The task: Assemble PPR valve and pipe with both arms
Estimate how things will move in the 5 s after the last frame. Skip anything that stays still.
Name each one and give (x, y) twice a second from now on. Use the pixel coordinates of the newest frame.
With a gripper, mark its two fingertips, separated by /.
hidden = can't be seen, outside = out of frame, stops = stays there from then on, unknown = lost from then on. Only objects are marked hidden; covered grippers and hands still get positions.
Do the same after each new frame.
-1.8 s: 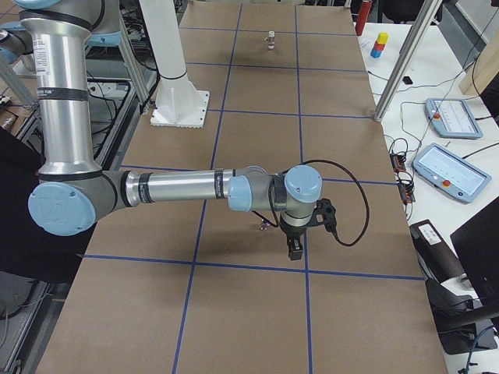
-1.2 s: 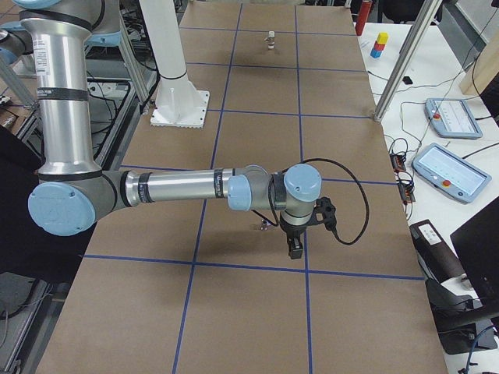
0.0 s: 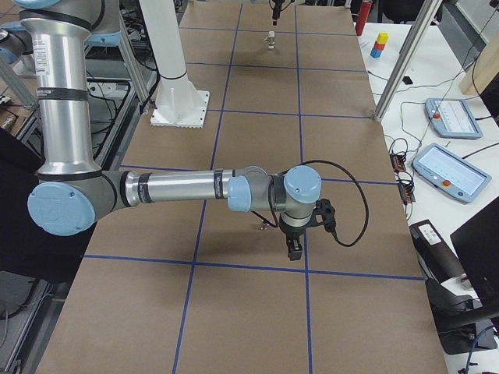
white PPR valve with metal handle: (271, 40) (271, 40) (271, 40) (271, 40) (270, 45) (268, 56) (269, 71) (275, 89) (279, 102) (280, 104) (281, 105)
robot's left gripper: (274, 21)/(271, 27) (272, 29)/(269, 35) (269, 35)/(267, 42) (268, 38)/(267, 42) (270, 37)/(268, 41) (271, 44)/(270, 48) (264, 74)/(265, 79) (271, 91)/(272, 97) (276, 100)/(278, 106) (279, 104)/(280, 110) (278, 104)/(279, 110)

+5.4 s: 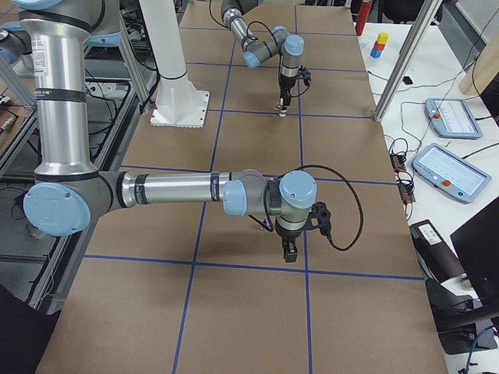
small metal pipe fitting: (266, 224) (266, 224) (266, 224) (266, 224) (266, 224) (266, 224) (266, 224) (266, 224) (266, 224) (269, 218) (276, 194)
robot's left gripper: (278, 101)/(280, 111) (279, 96)/(281, 107) (277, 64)/(277, 73) (276, 38)/(274, 46) stops
robot's right gripper: (282, 229)/(287, 256) (287, 220)/(291, 246) (293, 188)/(298, 211) (284, 190)/(289, 210) (273, 203)/(279, 223) (267, 210)/(273, 228) (263, 215)/(268, 229) (261, 217)/(266, 230) (262, 219)/(265, 230) (263, 218)/(265, 224) (276, 194)/(278, 201)

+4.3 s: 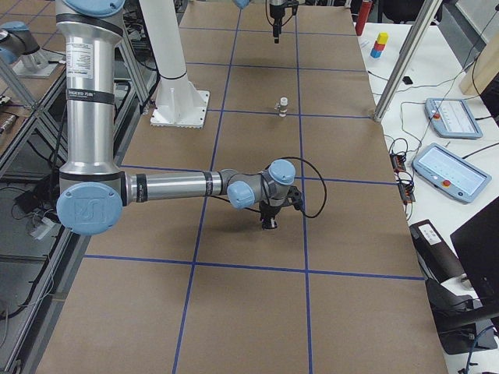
small metal pipe fitting: (266, 224) (272, 212) (282, 167) (292, 118) (285, 104) (280, 95) (283, 94) stops
robot's left gripper: (277, 36)/(274, 45) (276, 36)/(274, 45) (278, 29)/(274, 38) (284, 17)/(281, 27) stops
robot's right gripper: (263, 221)/(264, 227) (268, 208)/(269, 214) (290, 166)/(292, 171) (291, 114)/(292, 119) (278, 98)/(279, 101) (276, 94)/(277, 98) (280, 91)/(281, 94) stops

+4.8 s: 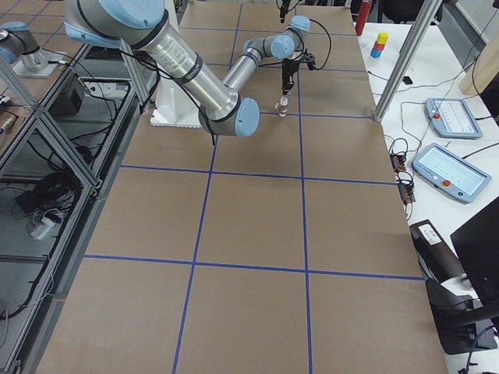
robot's right gripper: (283, 91)/(284, 95) (283, 92)/(284, 95) (283, 93)/(284, 96) (282, 94)/(283, 97) (281, 94)/(282, 97) (281, 95)/(282, 98) (281, 95)/(282, 98) (281, 94)/(282, 98) (281, 94)/(283, 100) (281, 94)/(283, 100) (286, 80)/(288, 92)

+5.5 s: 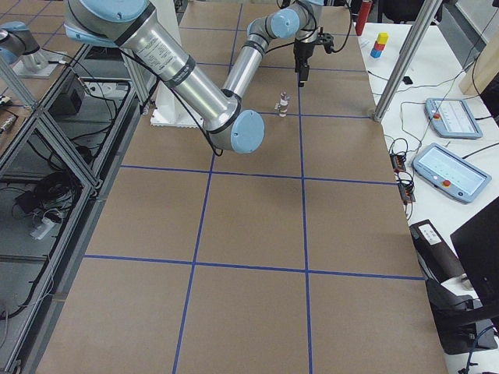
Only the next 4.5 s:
robot's left gripper: (283, 15)/(280, 23) (284, 3)/(280, 11) (280, 0)/(276, 7) outside/(276, 6) outside/(276, 6) outside/(276, 6) outside/(276, 5) outside/(275, 1) stops
robot's right gripper: (297, 74)/(300, 87) (311, 135)/(322, 153) (312, 212)/(324, 237) (289, 258)/(298, 285) (288, 242)/(293, 270) (282, 221)/(285, 248) (280, 222)/(283, 250) (279, 225)/(282, 252) stops

